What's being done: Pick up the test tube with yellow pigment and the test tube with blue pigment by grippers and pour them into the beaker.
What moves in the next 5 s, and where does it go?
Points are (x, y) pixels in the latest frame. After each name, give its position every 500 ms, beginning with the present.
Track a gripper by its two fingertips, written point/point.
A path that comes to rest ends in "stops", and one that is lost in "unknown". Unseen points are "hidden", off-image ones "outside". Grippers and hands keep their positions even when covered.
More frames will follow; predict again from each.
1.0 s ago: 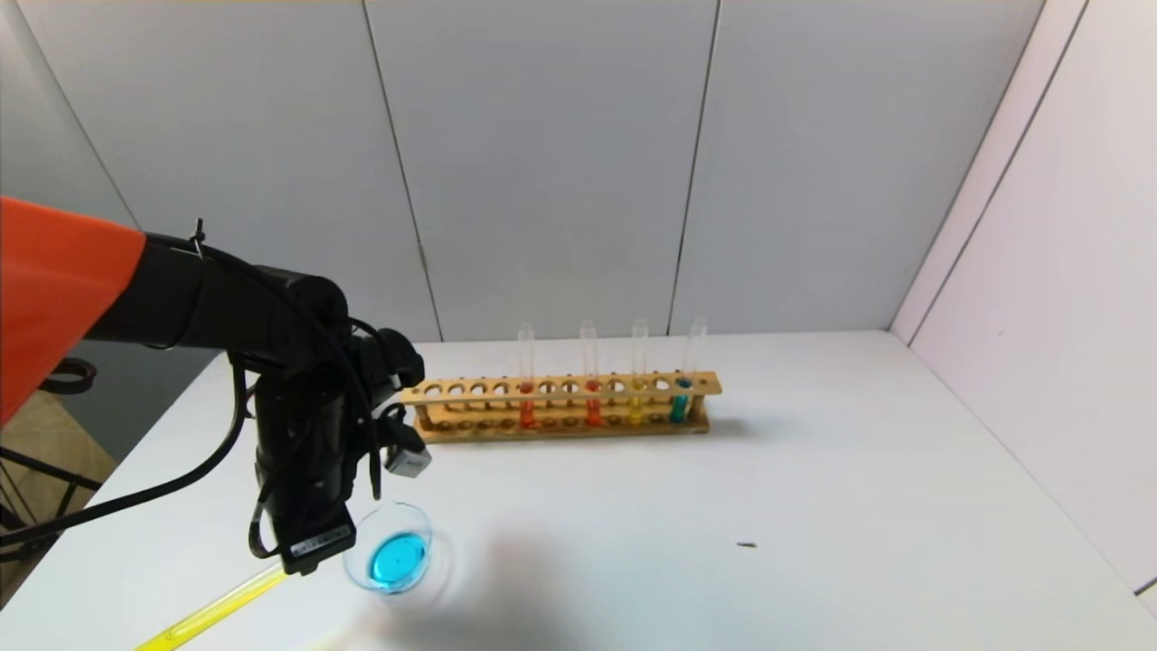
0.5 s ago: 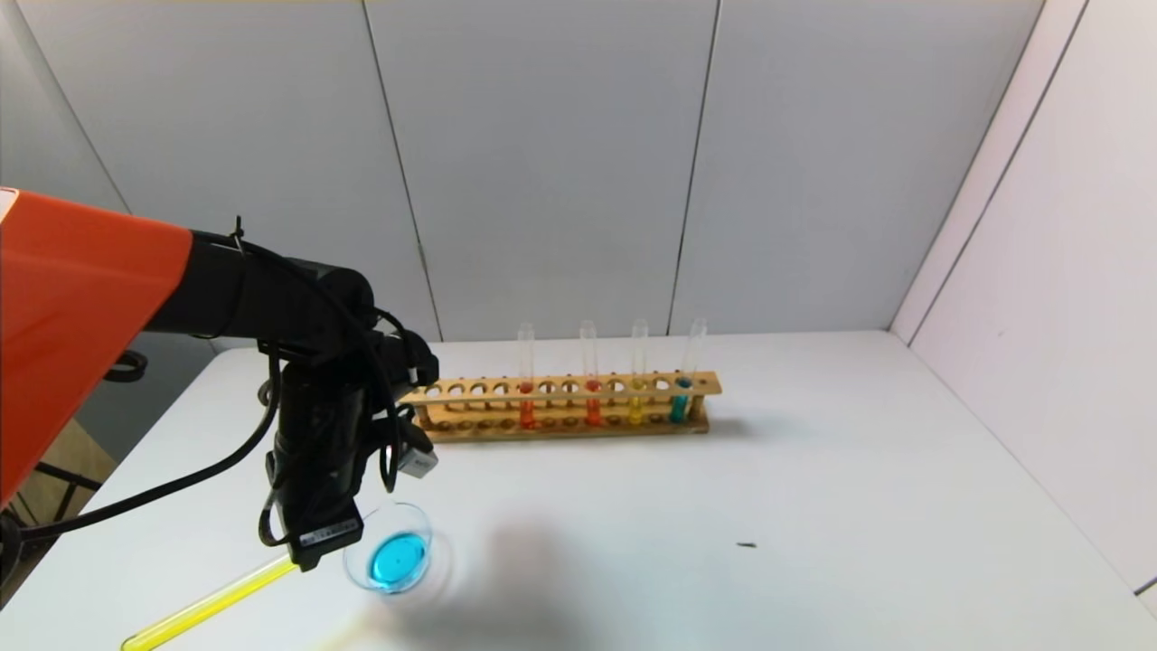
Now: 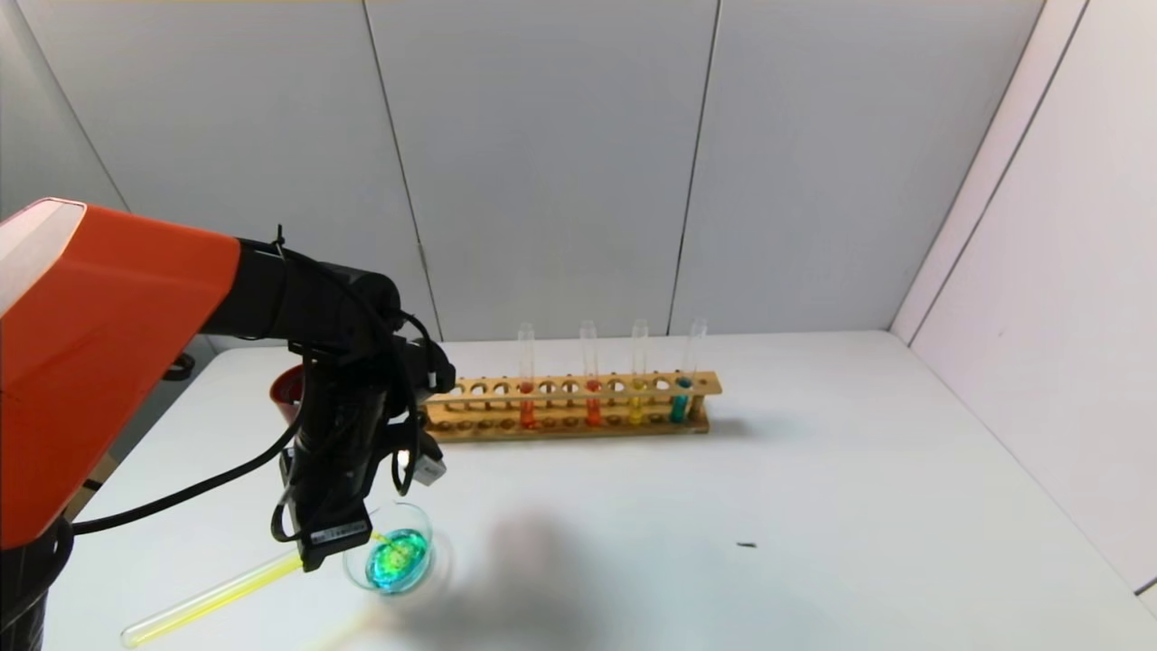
test tube with yellow pigment: (249, 584) (248, 579) (250, 571) (252, 562) (253, 555) (252, 549) (248, 545) (240, 541) (220, 496) (214, 402) (238, 312)
robot's left gripper: (316, 538)/(320, 550) (318, 537)/(322, 550) (319, 532)/(322, 545) (328, 529)/(330, 542) (330, 528)/(331, 541) (332, 526)/(333, 540) (330, 524)/(331, 538) (331, 516)/(333, 530) (274, 436)/(283, 446) (234, 330)/(247, 334) (225, 253)/(238, 254)

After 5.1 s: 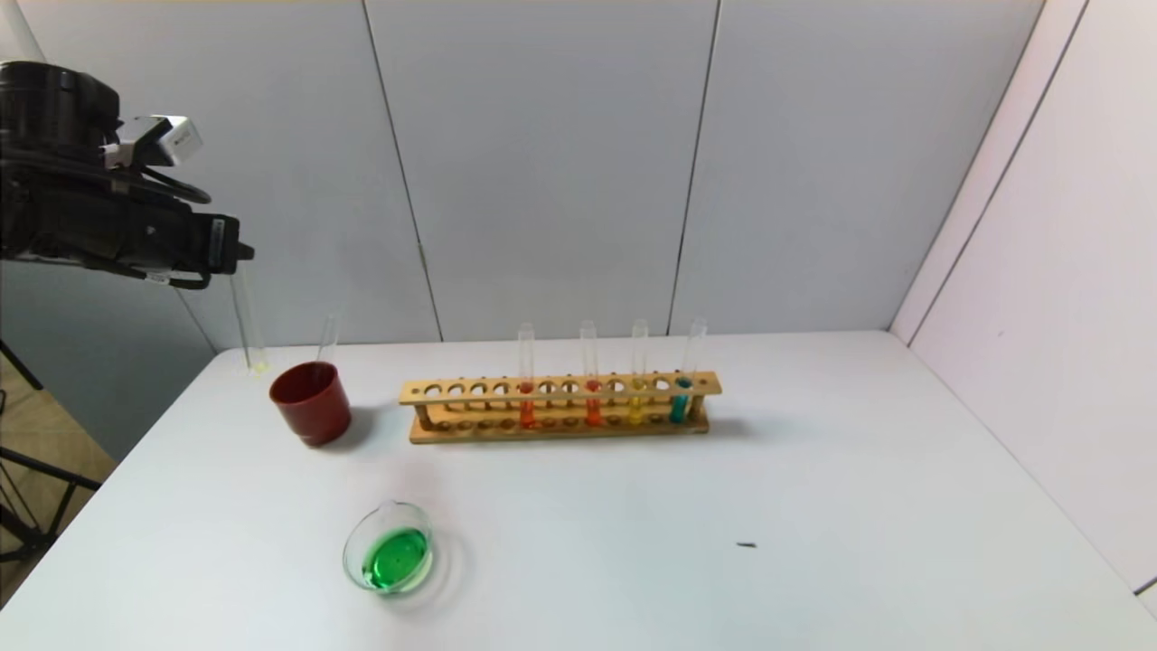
test tube with yellow pigment: (244, 297) (263, 316) (273, 336) (283, 361) (293, 379) (311, 378) stops
robot's left gripper: (232, 245)/(245, 246) (252, 269)/(264, 269) (260, 287)/(272, 288) (270, 321)/(281, 321) (278, 345)/(290, 346) (258, 334)/(297, 336) (168, 295)/(261, 297) outside/(118, 286) outside outside outside

